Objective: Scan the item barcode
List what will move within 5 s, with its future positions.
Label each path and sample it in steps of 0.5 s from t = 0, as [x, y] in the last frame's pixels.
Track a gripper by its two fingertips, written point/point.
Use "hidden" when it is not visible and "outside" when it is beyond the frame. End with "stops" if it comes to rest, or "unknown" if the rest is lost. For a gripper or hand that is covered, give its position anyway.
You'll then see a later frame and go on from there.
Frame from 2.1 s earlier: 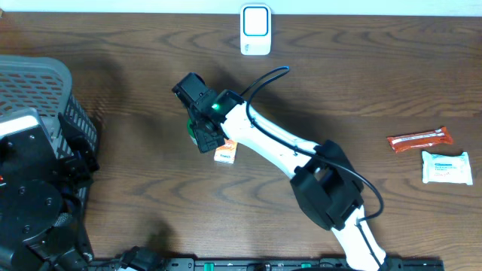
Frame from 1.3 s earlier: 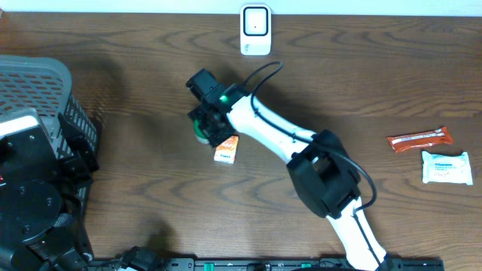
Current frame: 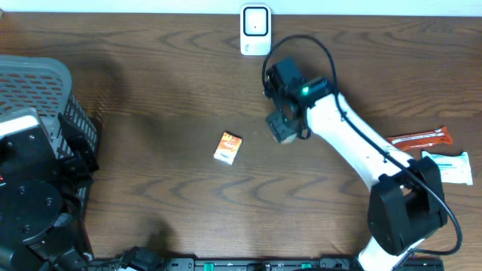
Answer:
white jar with green lid: [287, 127] [280, 120] [278, 117] [277, 119] [279, 117] [277, 118] [265, 132] [265, 132] [264, 132] [262, 137] [260, 154]
robot's right gripper: [277, 128]/[299, 116] [281, 141]/[302, 120] [268, 108]/[296, 88] [266, 98]/[298, 111] [284, 96]/[301, 114] [283, 78]/[288, 85] [272, 103]/[274, 106] [247, 114]/[247, 114] [274, 99]/[275, 100] [265, 116]/[265, 116] [252, 138]/[252, 138]

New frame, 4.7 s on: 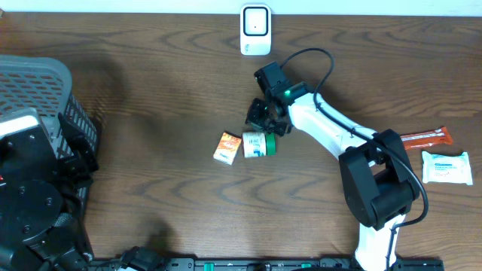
white jar with green lid: [259, 145] [261, 160] stops
robot's right gripper: [252, 124]/[252, 124] [254, 141]/[255, 142] [249, 133]/[268, 141] [253, 142]/[288, 150] [258, 136]/[295, 136] [250, 138]/[287, 136] [252, 146]/[290, 147] [243, 138]/[281, 140] [241, 151]/[277, 149] [242, 154]/[278, 151] [240, 160]/[275, 158]

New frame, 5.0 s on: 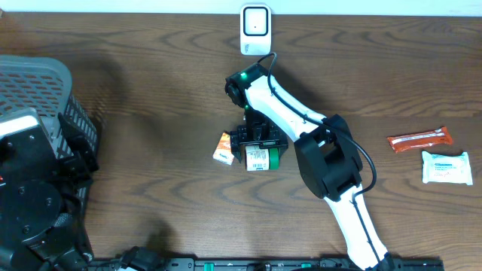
white jar with green lid: [262, 158] [261, 158] [260, 157] [256, 103] hidden hidden hidden hidden hidden hidden hidden
robot's right gripper: [240, 160]/[275, 158] [244, 162]/[271, 160] [243, 160]/[272, 158] [237, 103]/[267, 100] [236, 37]/[268, 36] outside outside [245, 10]/[273, 10] [251, 17]/[279, 15] [366, 47]/[401, 53] [446, 101]/[476, 117]

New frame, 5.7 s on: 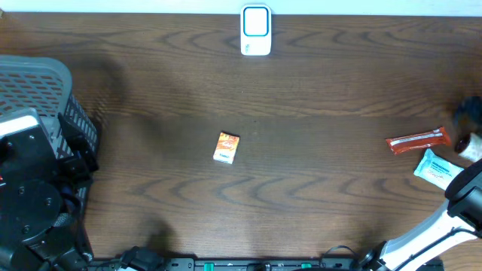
small orange tissue pack: [226, 148] [226, 148] [226, 148] [226, 148] [226, 148] [226, 148] [227, 148] hidden [240, 148] [250, 148] [261, 143]
robot's right gripper: [461, 115]/outside [348, 38]/[379, 62] [204, 103]/[242, 102] [194, 144]/[230, 136] [206, 147]/[237, 131] [217, 158]/[233, 128] [218, 161]/[231, 134] [235, 159]/[253, 130] [212, 132]/[215, 130] [250, 162]/[250, 162] [258, 150]/[278, 140]

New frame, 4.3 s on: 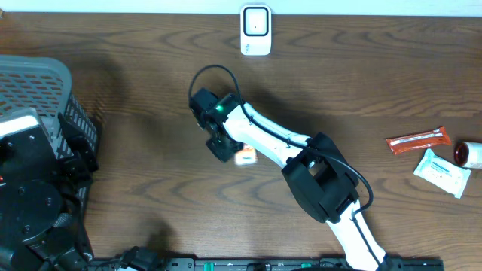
small orange tissue pack: [245, 151] [258, 145] [261, 143] [261, 142] [262, 142] [269, 144] [269, 144] [264, 142] [253, 121] [251, 46] [255, 11]
robot's right gripper: [228, 151]/[228, 151] [279, 143]/[279, 143] [229, 138]/[264, 128] [241, 135]/[275, 127] [247, 144]/[275, 138] [250, 141]/[272, 136] [252, 143]/[275, 138] [245, 145]/[269, 147] [237, 117]/[258, 119] [240, 35]/[259, 34] [243, 5]/[263, 3]

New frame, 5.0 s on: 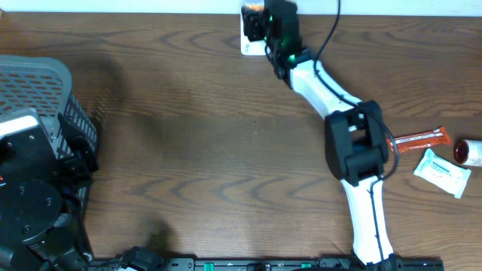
small orange tissue pack: [255, 11] hidden hidden hidden [438, 109] stops
robot's left gripper: outside/[62, 114] outside/[62, 114] outside/[62, 114] outside/[62, 114] outside/[62, 114] outside/[62, 114] outside/[30, 142] outside outside outside outside/[6, 203]
robot's right gripper: [243, 5]/[263, 3] [251, 14]/[269, 14] [380, 19]/[399, 25] [424, 99]/[453, 120] [477, 12]/outside [428, 164]/outside [375, 238]/[422, 215] outside [401, 246]/[463, 245] [384, 158]/[428, 164] [350, 149]/[383, 152]

